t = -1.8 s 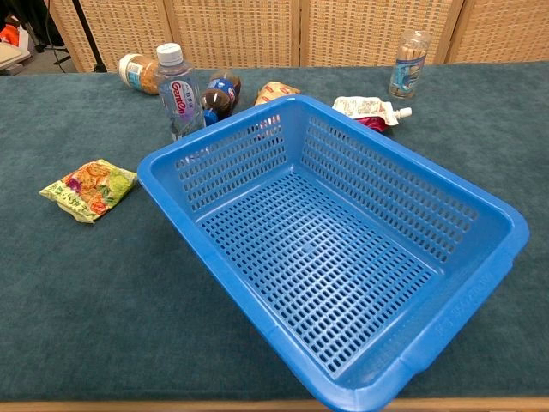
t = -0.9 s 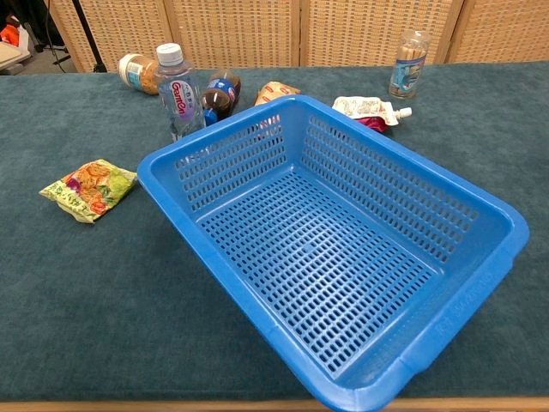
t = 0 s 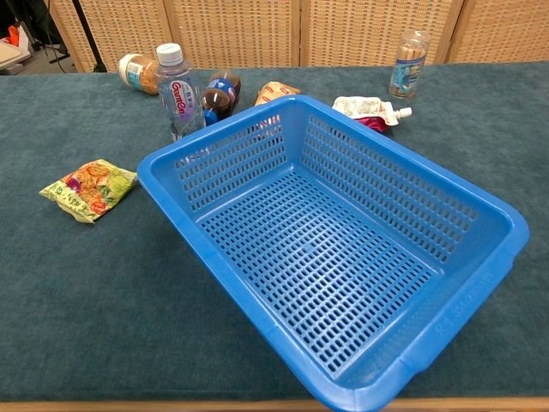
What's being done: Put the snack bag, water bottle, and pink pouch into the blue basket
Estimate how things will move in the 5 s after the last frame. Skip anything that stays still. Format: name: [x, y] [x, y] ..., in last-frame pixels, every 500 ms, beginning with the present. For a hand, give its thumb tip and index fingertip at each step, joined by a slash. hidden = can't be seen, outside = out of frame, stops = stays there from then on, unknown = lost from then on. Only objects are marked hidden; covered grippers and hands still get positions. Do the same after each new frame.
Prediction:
yellow-green snack bag: [89, 189] [89, 189] [91, 192] [86, 180] [99, 126] [186, 106] [220, 170] [238, 203] stops
left robot hand: outside [33, 199]/[86, 135] [62, 221]/[108, 164] [68, 200]/[102, 158] [81, 150]/[113, 100] [160, 133]/[192, 69] [185, 156]/[223, 75] [181, 145]/[204, 60] [144, 98]/[141, 25] [143, 90]/[131, 27] [174, 119]/[161, 56]

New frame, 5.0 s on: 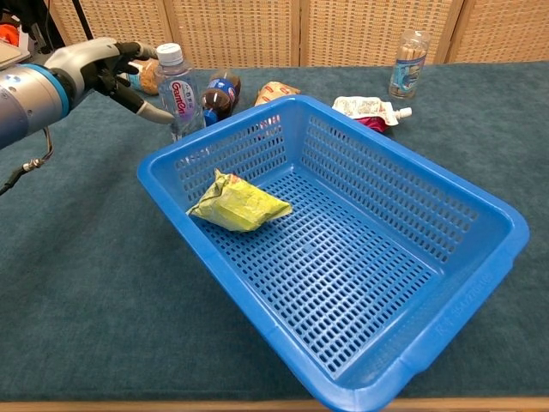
clear water bottle with white cap: [181, 100] [192, 97] [195, 83] [204, 55] [270, 52] [279, 127] [327, 215] [360, 254] stops
left robot hand: [172, 119]/[160, 56] [199, 117]/[182, 60] [212, 100]/[192, 45] [221, 61]/[200, 8] [289, 45]/[276, 4] [295, 133]/[302, 71] [257, 124]/[275, 66] [222, 81]/[234, 23] [133, 99]/[148, 42] [30, 104]/[33, 44] outside

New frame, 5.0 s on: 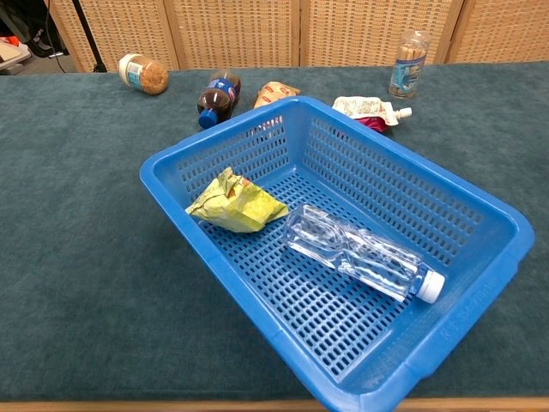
pink spouted pouch: [367, 114] [367, 114] [367, 114] [367, 114] [367, 114] [367, 114] [370, 118] [377, 124] [384, 121] [385, 83] [389, 32]
right robot hand: outside outside outside [412, 107]/[370, 42] [391, 121]/[355, 68] [375, 137]/[341, 90] [367, 140]/[337, 101] [371, 139]/[346, 111] [376, 133]/[354, 106] [378, 97]/[354, 68] [382, 50]/[350, 15]

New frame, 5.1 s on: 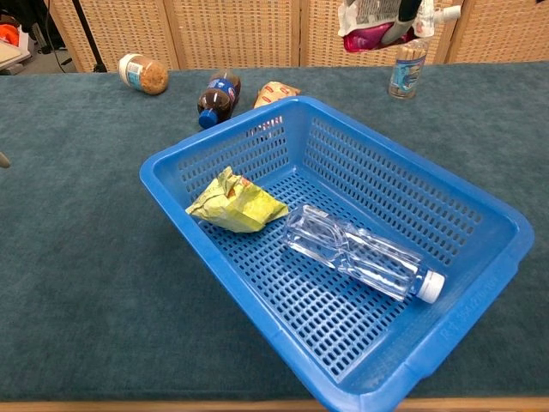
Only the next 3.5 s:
clear water bottle with white cap: [360, 254] [360, 254] [360, 254] [356, 259] [350, 265] [346, 267] [350, 259] [353, 255]
pink spouted pouch: [390, 21] [456, 15] [431, 70] [398, 163] [377, 218] stops
right robot hand: [383, 40]/[349, 3] [446, 39]/[403, 0] [424, 96]/[378, 45] [415, 133]/[342, 62] [431, 152]/[348, 71] [463, 148]/[390, 70] outside outside

